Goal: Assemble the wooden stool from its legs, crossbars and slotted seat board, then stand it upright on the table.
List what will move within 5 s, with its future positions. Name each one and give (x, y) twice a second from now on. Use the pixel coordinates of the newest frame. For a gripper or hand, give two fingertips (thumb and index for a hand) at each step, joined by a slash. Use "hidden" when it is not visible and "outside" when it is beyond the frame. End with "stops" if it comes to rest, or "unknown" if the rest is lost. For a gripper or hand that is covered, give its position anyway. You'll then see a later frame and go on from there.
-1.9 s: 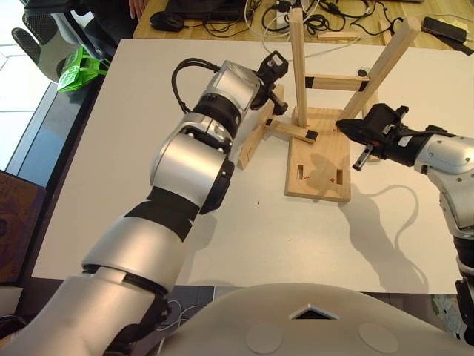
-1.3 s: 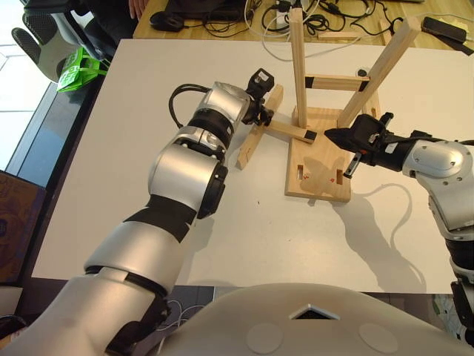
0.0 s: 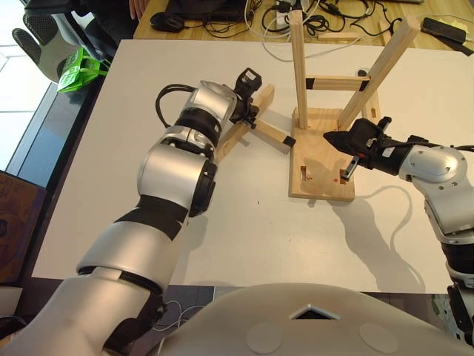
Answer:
wooden seat board with two legs: (331, 122) (331, 122) (331, 122) (331, 122) (331, 122) (331, 122) (331, 122) (329, 122) (325, 120) (321, 119) (320, 116)
wooden leg with crossbar: (253, 127) (240, 88) (239, 54) (237, 20) hidden hidden hidden hidden hidden (246, 4) (253, 46)
left gripper: (240, 115)/(252, 122) (225, 77)/(237, 84) outside outside outside outside outside outside outside outside outside
right gripper: (323, 136)/(323, 133) (325, 136)/(325, 134) (280, 111)/(281, 108) (236, 85)/(236, 82) (227, 56)/(228, 53) (242, 23)/(243, 20) (268, 52)/(269, 49) (291, 100)/(291, 98) (308, 136)/(308, 133) (324, 171)/(324, 168) (328, 171)/(328, 169)

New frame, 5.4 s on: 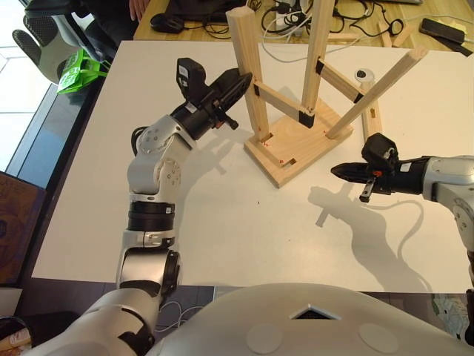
wooden leg with crossbar: (259, 80) (266, 81) (273, 81) (273, 88) (273, 101) (276, 105) (270, 109) (274, 117) (271, 118) (265, 114) (264, 113)
left gripper: (238, 70)/(253, 73) (245, 68)/(259, 72) (252, 67)/(266, 70) (252, 76)/(266, 79) (252, 94)/(267, 99) (255, 99)/(270, 103) (245, 92)/(266, 98) (246, 88)/(274, 94) (245, 85)/(275, 91) (240, 83)/(267, 89) (240, 71)/(267, 76)
right gripper: (331, 172)/(331, 170) (331, 164)/(331, 162) (330, 157)/(330, 154) (333, 151)/(333, 149) (335, 148)/(335, 146) (335, 148)/(335, 145) (333, 150)/(333, 148) (331, 153)/(331, 151) stops

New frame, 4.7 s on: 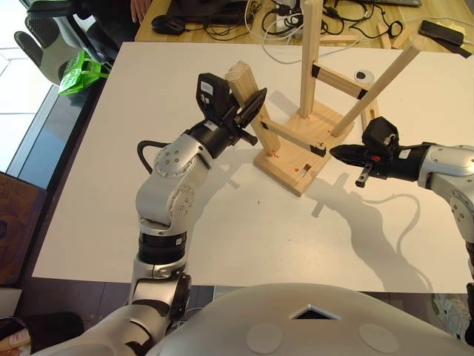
wooden leg with crossbar: (264, 113) (264, 112) (263, 111) (271, 115) (302, 139) (308, 144) stops
slotted wooden leg marked 4: (371, 119) (371, 119) (371, 119) (371, 119) (371, 119) (371, 119) (369, 118) (362, 116) hidden hidden hidden
left gripper: (239, 83)/(267, 88) (240, 63)/(267, 68) (227, 40)/(254, 43) (161, 17)/(192, 18) (252, 89)/(275, 103) (230, 80)/(252, 88) (217, 55)/(242, 58) outside outside outside outside
right gripper: (330, 153)/(330, 151) (328, 154)/(328, 152) (328, 155)/(328, 153) (342, 150)/(343, 147) (385, 142)/(391, 137) (389, 143)/(392, 139) (360, 140)/(363, 135) (353, 137)/(356, 132) outside outside outside

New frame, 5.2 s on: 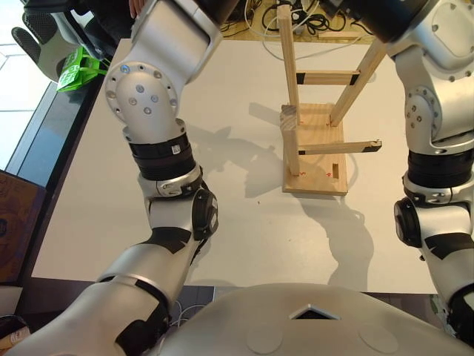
wooden leg with crossbar: (308, 144) (308, 144) (308, 144) (307, 145) (307, 146) (307, 146) (307, 146) (307, 146) (322, 148) (354, 147) (362, 146)
slotted wooden leg marked 4: hidden hidden (256, 4) (293, 24) (305, 27) (298, 11) (354, 44) (426, 90) (411, 129) (418, 115) (423, 108)
left gripper: outside outside outside (332, 52)/(335, 70) (334, 47)/(338, 64) (328, 9)/(339, 13) (291, 48)/(310, 59) (247, 108)/(273, 132) (273, 128)/(298, 154) (281, 128)/(307, 153) (277, 122)/(304, 146)
right gripper: outside outside outside outside outside outside outside (470, 36)/(473, 30) (435, 95)/(441, 93) (438, 79)/(444, 77) (446, 70)/(452, 68)
human hand: (144, 6)/(139, 16) (145, 7)/(140, 17) outside outside outside outside outside (145, 10)/(140, 20) (142, 1)/(136, 7) stops

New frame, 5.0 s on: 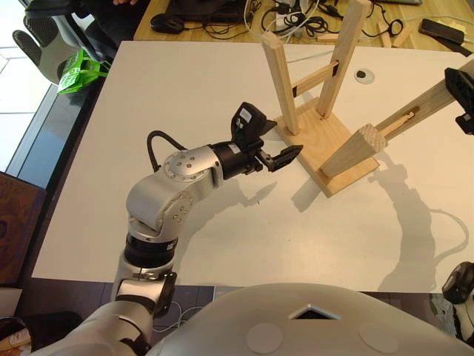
slotted wooden leg marked 4: (423, 108) (428, 95) (426, 98) (423, 100) (419, 101) stops
left gripper: (277, 122)/(304, 146) (275, 121)/(301, 144) (273, 119)/(299, 142) (273, 113)/(300, 136) (272, 111)/(300, 135) (272, 111)/(300, 134) (273, 105)/(302, 128) (273, 92)/(304, 113) (271, 75)/(305, 94) (265, 66)/(300, 82) (259, 60)/(296, 74)
right gripper: (446, 70)/(452, 68) (455, 54)/(461, 52) (449, 59)/(455, 58) (442, 62)/(448, 60) (431, 68)/(438, 65) (418, 81)/(429, 76) (409, 98)/(426, 90) (443, 48)/(451, 44) (411, 80)/(422, 76) (404, 49)/(413, 47) (404, 18)/(410, 16)
human hand: (139, 0)/(133, 4) (140, 0)/(133, 7) (141, 0)/(134, 9) (141, 1)/(135, 9) (142, 1)/(136, 11) (143, 1)/(136, 13) (143, 1)/(136, 13) (142, 1)/(136, 11) (143, 2)/(136, 13) stops

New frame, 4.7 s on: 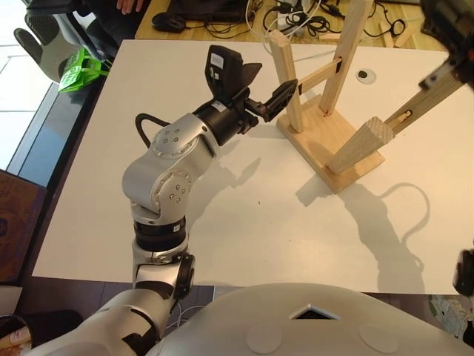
wooden seat board with two legs: (324, 111) (321, 111) (320, 109) (320, 108) (321, 109) (321, 110) (320, 111) (318, 113) (318, 116) (324, 132) (324, 132)
wooden leg with crossbar: (367, 141) (355, 140) (353, 137) (353, 134) (363, 138) (366, 140) (378, 139) (390, 138) (402, 142) (424, 139) (424, 139)
slotted wooden leg marked 4: (422, 104) (416, 105) (414, 104) (413, 102) (419, 103) (420, 104) (420, 97) (419, 89) (419, 84) (403, 76) (403, 76)
left gripper: (262, 65)/(298, 80) (257, 56)/(294, 70) (248, 38)/(287, 49) (238, 18)/(279, 24) (234, 13)/(276, 19) (133, 3)/(174, 4) (114, 0)/(157, 0) (119, 0)/(164, 0) (121, 0)/(166, 0) (117, 0)/(161, 0) (211, 131)/(229, 140)
right gripper: (422, 1)/(428, 0) (393, 29)/(397, 27) (373, 56)/(377, 53) (357, 82)/(359, 79) (383, 31)/(387, 29) outside outside (298, 86)/(299, 83) (337, 93)/(337, 90) (355, 29)/(357, 26) outside
human hand: (144, 1)/(138, 11) (144, 8)/(137, 20) stops

